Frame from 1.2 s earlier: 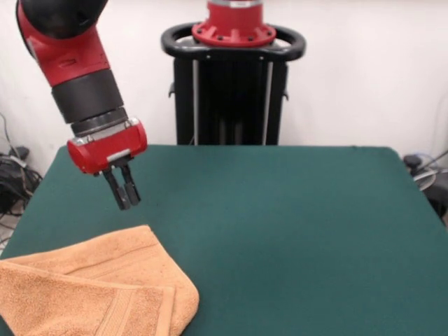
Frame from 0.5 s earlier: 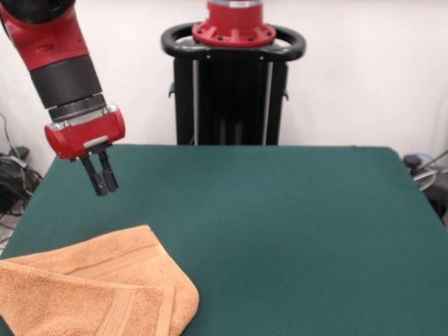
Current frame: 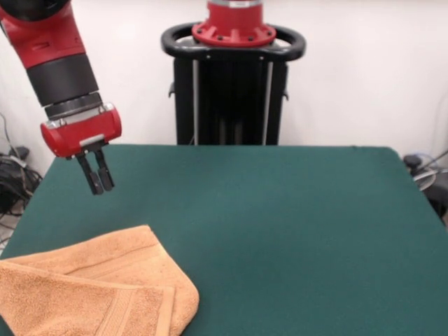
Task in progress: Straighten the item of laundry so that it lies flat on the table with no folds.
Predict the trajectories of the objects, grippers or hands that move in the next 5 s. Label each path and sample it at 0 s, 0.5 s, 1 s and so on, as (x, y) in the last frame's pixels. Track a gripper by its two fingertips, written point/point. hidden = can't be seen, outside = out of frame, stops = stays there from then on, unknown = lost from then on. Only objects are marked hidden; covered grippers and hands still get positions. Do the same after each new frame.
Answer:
gripper: (105, 189)/(105, 189) (93, 186)/(93, 186) (90, 192)/(90, 192) (100, 213)/(100, 213) (118, 236)/(118, 236) (127, 252)/(127, 252) (141, 266)/(141, 266) (156, 271)/(156, 271) (147, 246)/(147, 246) (119, 218)/(119, 218) (116, 208)/(116, 208)

